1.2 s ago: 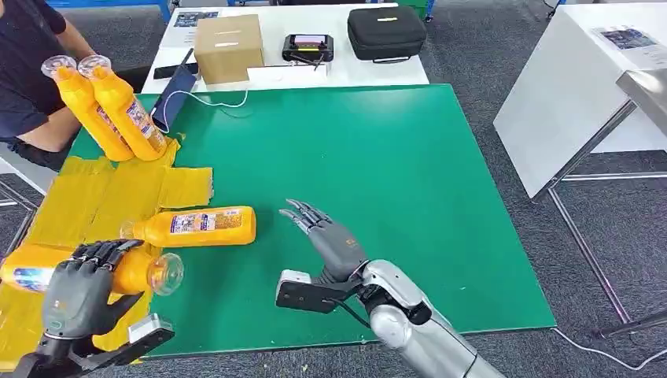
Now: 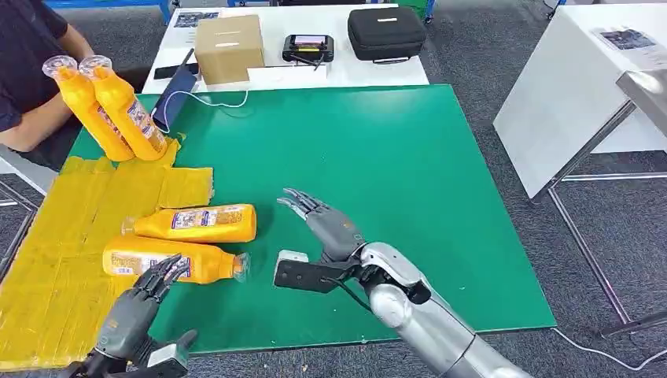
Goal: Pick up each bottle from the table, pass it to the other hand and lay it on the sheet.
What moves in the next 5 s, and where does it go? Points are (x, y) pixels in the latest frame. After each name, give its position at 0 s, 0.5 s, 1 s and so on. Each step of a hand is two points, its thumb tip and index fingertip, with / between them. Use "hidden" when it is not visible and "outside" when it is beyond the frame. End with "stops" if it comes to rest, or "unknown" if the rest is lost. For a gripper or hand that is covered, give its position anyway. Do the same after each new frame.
orange juice bottle: (174, 261) (174, 261) (177, 276) (45, 263) (44, 183) (53, 129) (98, 181) (116, 202) (45, 117) (66, 113) (66, 113)
orange juice bottle: (192, 227) (192, 227) (192, 227) (192, 227) (192, 227) (201, 227) (244, 229) (280, 231) (282, 233) (285, 246) (278, 213)
left robot hand: (195, 334)/(189, 265) (127, 274)/(133, 227) (60, 322)/(101, 206) (68, 336)/(110, 218) (63, 334)/(107, 215) (59, 331)/(104, 212) (60, 325)/(106, 209) (59, 318)/(108, 204) (57, 308)/(113, 196) (65, 298)/(123, 190) (91, 290)/(124, 207)
right robot hand: (289, 261)/(277, 199) (286, 240)/(285, 180) (263, 244)/(256, 183) (255, 257)/(247, 194) (263, 256)/(255, 195) (270, 256)/(261, 196) (271, 258)/(262, 198) (277, 259)/(271, 202) (299, 261)/(302, 212) (314, 267)/(314, 223) (312, 257)/(317, 210)
human hand on the left: outside (33, 72)/(40, 80) (131, 251)/(117, 267) (31, 231)/(19, 254) (37, 183)/(42, 204) (48, 149)/(64, 171) (77, 176)/(78, 204) (90, 186)/(86, 216) (49, 138)/(73, 156) (45, 115)/(65, 136) outside
human hand on the right: outside (123, 72)/(145, 75) (125, 78)/(147, 76) (135, 87)/(147, 75) stops

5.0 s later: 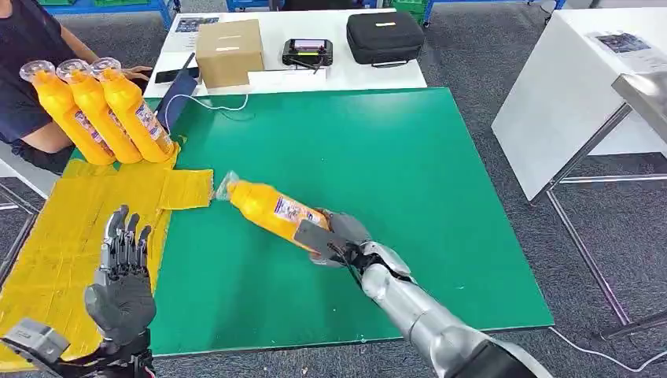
orange juice bottle: (278, 213) (299, 164) (206, 218) (151, 262) (123, 291) (117, 311) (115, 314) (97, 311) (95, 310) (109, 309) (136, 290)
left robot hand: (91, 290)/(124, 207) (141, 288)/(128, 223) (146, 303)/(120, 234) (146, 309)/(110, 254) (142, 315)/(105, 255) (149, 323)/(114, 260) (159, 316)/(117, 263) (151, 308)/(99, 262) (143, 312)/(114, 264) (148, 323)/(156, 268) (168, 317)/(170, 261)
right robot hand: (312, 257)/(317, 210) (320, 222)/(338, 169) (264, 253)/(259, 201) (223, 288)/(210, 233) (201, 314)/(188, 261) (197, 332)/(183, 278) (226, 321)/(221, 249) (269, 296)/(275, 211) (318, 291)/(308, 207) (360, 290)/(344, 205) (368, 285)/(351, 202)

